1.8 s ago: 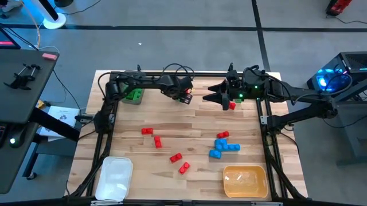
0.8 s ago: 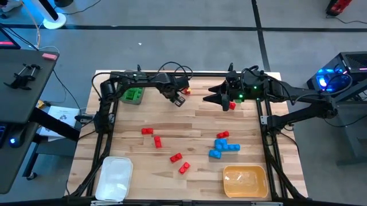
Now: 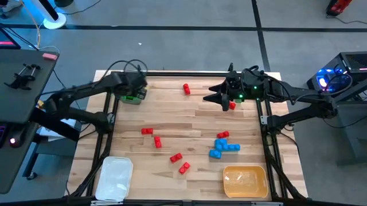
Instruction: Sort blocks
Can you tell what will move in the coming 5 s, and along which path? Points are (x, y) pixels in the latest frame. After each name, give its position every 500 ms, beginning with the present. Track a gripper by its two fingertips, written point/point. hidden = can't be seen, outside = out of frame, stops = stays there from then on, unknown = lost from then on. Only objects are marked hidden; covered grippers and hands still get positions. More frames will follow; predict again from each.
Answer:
green toy block: (238, 98) (238, 98) (238, 98) (238, 98) (238, 98) (238, 98) (236, 98) (227, 93) (217, 90) (206, 99) (196, 103)
robot's left gripper: (129, 89)/(133, 90) (128, 88)/(135, 90) (143, 86)/(150, 88) (153, 86)/(158, 90) (155, 91)/(160, 96) (155, 91)/(160, 95) (155, 90)/(160, 94) (157, 86)/(162, 90) (180, 89)/(184, 95) (187, 95)/(188, 102) (189, 95)/(187, 101)
robot's right gripper: (206, 95)/(208, 90) (206, 95)/(208, 90) (211, 86)/(216, 83) (237, 88)/(245, 86) (237, 99)/(244, 99) (235, 97)/(242, 97) (236, 98)/(237, 98) (232, 96)/(232, 96) (214, 86)/(214, 86) (203, 100)/(203, 100) (194, 97)/(194, 97)

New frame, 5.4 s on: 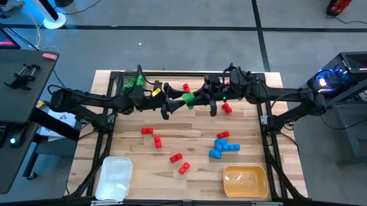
green toy block: (189, 100) (191, 89) (184, 90) (180, 91) (179, 91) (172, 89) (139, 82) stops
robot's left gripper: (187, 95)/(187, 103) (181, 95)/(181, 104) (185, 90)/(187, 99) (185, 89)/(186, 98) (186, 92)/(186, 96) (182, 89)/(183, 93) (132, 89)/(136, 90) (133, 91)/(137, 92) (130, 90)/(140, 92) (143, 115)/(147, 125) (144, 122)/(145, 133)
robot's right gripper: (188, 95)/(188, 95) (189, 86)/(189, 86) (181, 88)/(181, 88) (178, 89)/(178, 89) (178, 90)/(178, 90) (185, 82)/(187, 75) (195, 81)/(197, 74) (195, 84)/(197, 77) (195, 86)/(198, 80) (197, 89)/(199, 83) (197, 90)/(199, 83)

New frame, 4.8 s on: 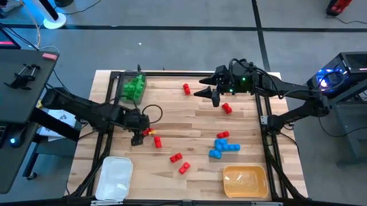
red toy block: (147, 131) (147, 131) (148, 131) (153, 126) (141, 145) hidden hidden (115, 174) stops
robot's left gripper: (144, 125)/(145, 136) (147, 124)/(147, 135) (148, 127)/(148, 137) (153, 127)/(153, 130) (142, 142)/(144, 146) (119, 173)/(122, 177) (111, 173)/(118, 179) (145, 140)/(152, 145) (156, 136)/(152, 145) (162, 135)/(155, 143) (165, 136)/(160, 143)

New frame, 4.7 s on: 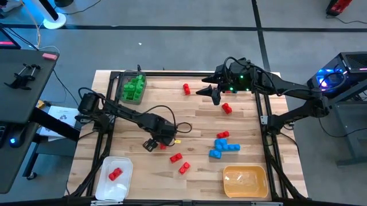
red toy block: (162, 144) (163, 144) (164, 144) (163, 143) (162, 143) (161, 143) (161, 143) (161, 143) (162, 144) hidden (162, 135)
robot's left gripper: (164, 137)/(158, 144) (164, 131)/(160, 138) (165, 133)/(164, 141) (173, 138)/(173, 138) (172, 140)/(172, 140) (156, 137)/(156, 137) (156, 133)/(156, 133) (159, 138)/(158, 142) (160, 139)/(155, 147) (160, 140)/(155, 148) (159, 138)/(159, 139)

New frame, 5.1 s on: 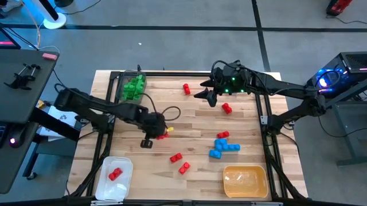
red toy block: (162, 135) (164, 140) (166, 146) (169, 148) (170, 148) (164, 139) (146, 143) (123, 167) (119, 172) (123, 174) (124, 175)
robot's left gripper: (159, 136)/(158, 137) (160, 135)/(160, 136) (163, 136)/(163, 144) (165, 143)/(168, 153) (166, 143)/(169, 152) (164, 140)/(166, 144) (143, 139)/(145, 144) (113, 168)/(113, 175) (109, 170)/(112, 179) (148, 163)/(154, 169) (178, 144)/(184, 152)
robot's right gripper: (197, 92)/(200, 86) (197, 92)/(200, 86) (197, 93)/(200, 86) (197, 93)/(200, 86) (199, 95)/(202, 88) (199, 95)/(202, 88) (197, 93)/(200, 86) (196, 91)/(200, 85) (197, 106)/(200, 99) (215, 132)/(214, 123) (223, 129)/(224, 120)

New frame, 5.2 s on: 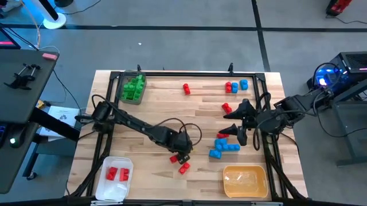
red toy block: (176, 157) (176, 157) (176, 157) hidden hidden hidden (126, 173) hidden hidden (110, 191) (110, 191)
robot's left gripper: (179, 145)/(184, 154) (177, 150)/(181, 160) (176, 150)/(181, 159) (175, 153)/(179, 162) (173, 154)/(175, 157) (152, 144)/(155, 150) (119, 175)/(122, 179) (113, 173)/(121, 181) (171, 144)/(176, 152) (169, 150)/(172, 160) (154, 138)/(160, 145)
robot's right gripper: (222, 127)/(224, 118) (220, 121)/(223, 113) (220, 121)/(223, 113) (220, 121)/(224, 113) (220, 121)/(224, 113) (219, 116)/(223, 108) (213, 117)/(218, 109) (212, 120)/(216, 112) (212, 131)/(215, 123) (208, 153)/(210, 144) (196, 172)/(196, 170)

